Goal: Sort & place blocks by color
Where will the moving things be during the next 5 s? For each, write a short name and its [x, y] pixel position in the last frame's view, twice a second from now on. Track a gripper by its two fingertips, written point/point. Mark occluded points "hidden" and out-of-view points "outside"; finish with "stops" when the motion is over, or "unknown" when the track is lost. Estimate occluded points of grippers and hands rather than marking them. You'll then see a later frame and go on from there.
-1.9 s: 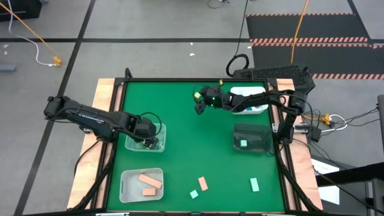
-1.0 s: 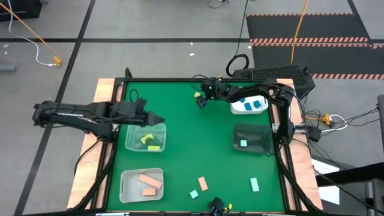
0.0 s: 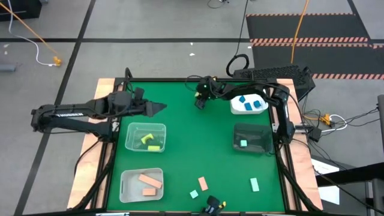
yellow cube: [198, 94] [187, 97] [182, 105] [181, 109] [182, 110] [180, 110] [173, 129] hidden hidden hidden hidden
robot's left gripper: [163, 105]/[166, 105] [164, 102]/[168, 102] [179, 108]/[182, 109] [182, 110]/[183, 111] [182, 111]/[183, 112] [182, 107]/[182, 107] [169, 135]/[170, 136] [148, 136]/[150, 137] [144, 136]/[146, 137] [143, 137]/[148, 139] [141, 137]/[149, 139]
robot's right gripper: [195, 95]/[197, 92] [185, 96]/[186, 92] [181, 109]/[181, 103] [180, 111]/[181, 106] [180, 115]/[182, 106] [198, 118]/[201, 109] [225, 145]/[229, 139] [243, 169]/[249, 164] [251, 177]/[258, 174] [250, 187]/[256, 183] [252, 187]/[259, 184]

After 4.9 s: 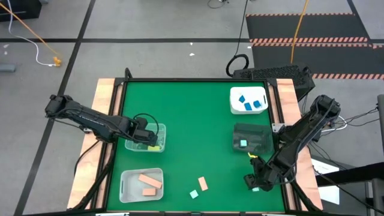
mint rectangular block: [254, 184] hidden hidden hidden [237, 163] [232, 146] [227, 132] [242, 137] [252, 136] hidden hidden
robot's left gripper: [141, 137]/[149, 139] [141, 137]/[149, 139] [142, 139]/[150, 140] [144, 140]/[152, 141] [152, 138]/[159, 139] [177, 124]/[177, 129] [176, 118]/[174, 125] [177, 122]/[176, 127] stops
robot's right gripper: [253, 187]/[260, 184] [251, 186]/[258, 183] [254, 187]/[257, 185] [248, 186]/[250, 183] [240, 164]/[239, 160] [233, 148]/[233, 143] [227, 133]/[229, 128] [240, 138]/[243, 136] [251, 136]/[255, 134] [250, 137]/[256, 134] [229, 149]/[232, 143]

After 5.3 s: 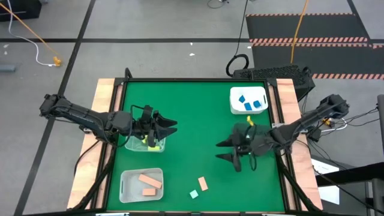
robot's left gripper: [177, 123]/[177, 129] [177, 127]/[176, 132] [176, 131]/[176, 136] [175, 134]/[176, 139] [172, 140]/[173, 145] [169, 146]/[170, 152] [168, 148]/[169, 155] [168, 148]/[169, 154] [166, 152]/[166, 159] stops
robot's right gripper: [218, 153]/[218, 144] [202, 156]/[203, 148] [206, 157]/[210, 154] [199, 169]/[204, 166] [198, 180]/[204, 177] [197, 182]/[203, 180] [199, 183]/[206, 180] [198, 181]/[202, 177] [194, 198]/[195, 191] [204, 201]/[205, 194] [203, 201]/[203, 194]

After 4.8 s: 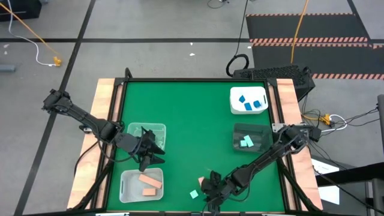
salmon rectangular block: [203, 184] [202, 171] [201, 159] [200, 157] hidden hidden hidden hidden [176, 154] [174, 147] [175, 143]
robot's left gripper: [165, 154]/[165, 162] [165, 154]/[165, 162] [165, 154]/[165, 161] [165, 153]/[165, 161] [165, 153]/[165, 161] [165, 153]/[165, 161] [165, 153]/[165, 161] [165, 153]/[165, 161] [166, 150]/[167, 156] [168, 142]/[171, 146] [170, 137]/[174, 140]
robot's right gripper: [204, 203]/[204, 196] [196, 181]/[197, 175] [191, 163]/[195, 159] [197, 157]/[202, 156] [194, 155]/[201, 154] [192, 155]/[200, 152] [195, 156]/[198, 151] [190, 156]/[192, 153] [174, 157]/[175, 151] [170, 148]/[171, 143] [169, 139]/[170, 134]

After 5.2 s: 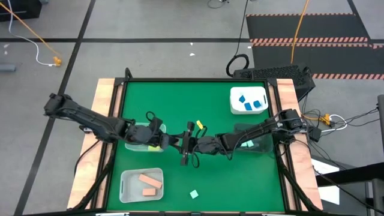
salmon rectangular block: [175, 142] [175, 144] [155, 173] hidden [137, 189] stops
mint cube: [194, 194] [194, 194] [194, 194] [194, 194] [194, 194] [194, 194] [194, 194] [194, 194] [194, 196] [191, 192] [210, 172]
robot's left gripper: [174, 138]/[178, 140] [177, 142]/[178, 142] [169, 165]/[170, 166] [137, 187]/[137, 189] [134, 186]/[136, 191] [133, 188]/[134, 194] [134, 186]/[135, 192] [136, 185]/[137, 191] [137, 184]/[138, 190] [142, 180]/[143, 186] [155, 162]/[157, 167]
robot's right gripper: [169, 140]/[170, 134] [172, 144]/[173, 138] [189, 159]/[190, 152] [189, 181]/[191, 175] [189, 193]/[191, 184] [195, 195]/[194, 185] [196, 193]/[195, 184] [193, 197]/[192, 188] [194, 201]/[193, 192] [191, 196]/[190, 192] [208, 163]/[209, 158]

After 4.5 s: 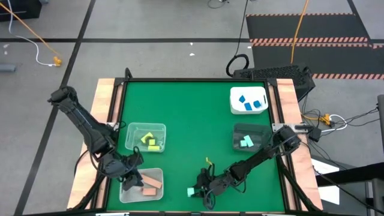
mint cube: [191, 192] [210, 172] [229, 153] [245, 138] [247, 140] [249, 142] stops
robot's left gripper: [142, 180]/[143, 186] [155, 162]/[157, 167] [160, 120]/[162, 125] [154, 93]/[157, 98] [154, 91]/[157, 99] [149, 88]/[154, 95] [150, 93]/[154, 99] [155, 95]/[159, 101] [151, 95]/[156, 101] [150, 98]/[155, 104] [151, 99]/[155, 104]
robot's right gripper: [191, 196]/[190, 192] [208, 163]/[209, 158] [235, 146]/[236, 142] [246, 140]/[247, 137] [247, 142]/[249, 136] [246, 139]/[248, 131] [239, 127]/[242, 120] [236, 118]/[240, 111] stops

